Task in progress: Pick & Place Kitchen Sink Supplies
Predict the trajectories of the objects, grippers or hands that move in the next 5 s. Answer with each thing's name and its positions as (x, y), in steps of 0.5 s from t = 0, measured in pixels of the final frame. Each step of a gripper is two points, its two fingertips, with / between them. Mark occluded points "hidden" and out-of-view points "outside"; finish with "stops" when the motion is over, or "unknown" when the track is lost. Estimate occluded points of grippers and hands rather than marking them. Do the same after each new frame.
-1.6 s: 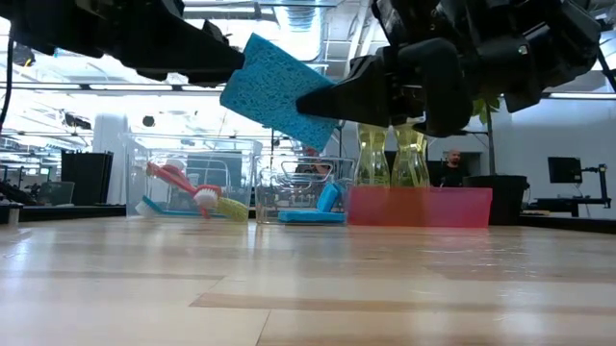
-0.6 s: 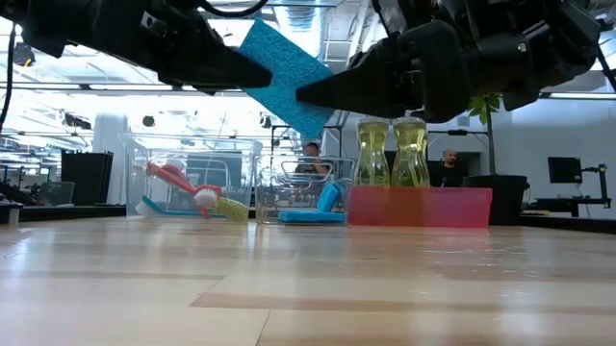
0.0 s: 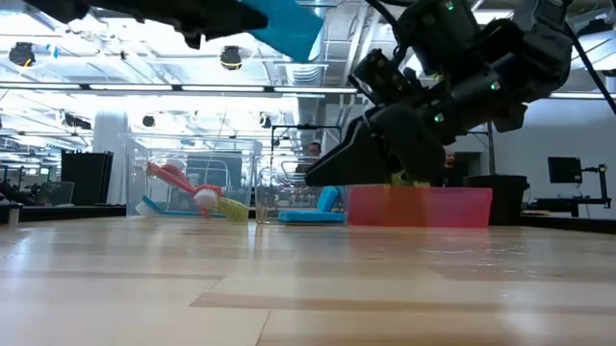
blue sponge: (275, 13) (276, 84) (276, 155) (276, 198) stops
left gripper: (268, 20)/(265, 22) (276, 46)/(270, 50) (285, 73)/(275, 78) (266, 71)/(255, 77) (205, 29)/(198, 33) (165, 4)/(161, 8) (157, 6)/(153, 10) (149, 9)/(145, 12) stops
right gripper: (305, 180)/(309, 174) (306, 183)/(309, 176) (307, 186)/(310, 178) (308, 172)/(310, 165) (307, 134)/(310, 129) (329, 108)/(333, 104) (386, 101)/(390, 99) (444, 95)/(448, 94) (473, 98)/(476, 97) (482, 108)/(486, 107) (484, 111)/(488, 109)

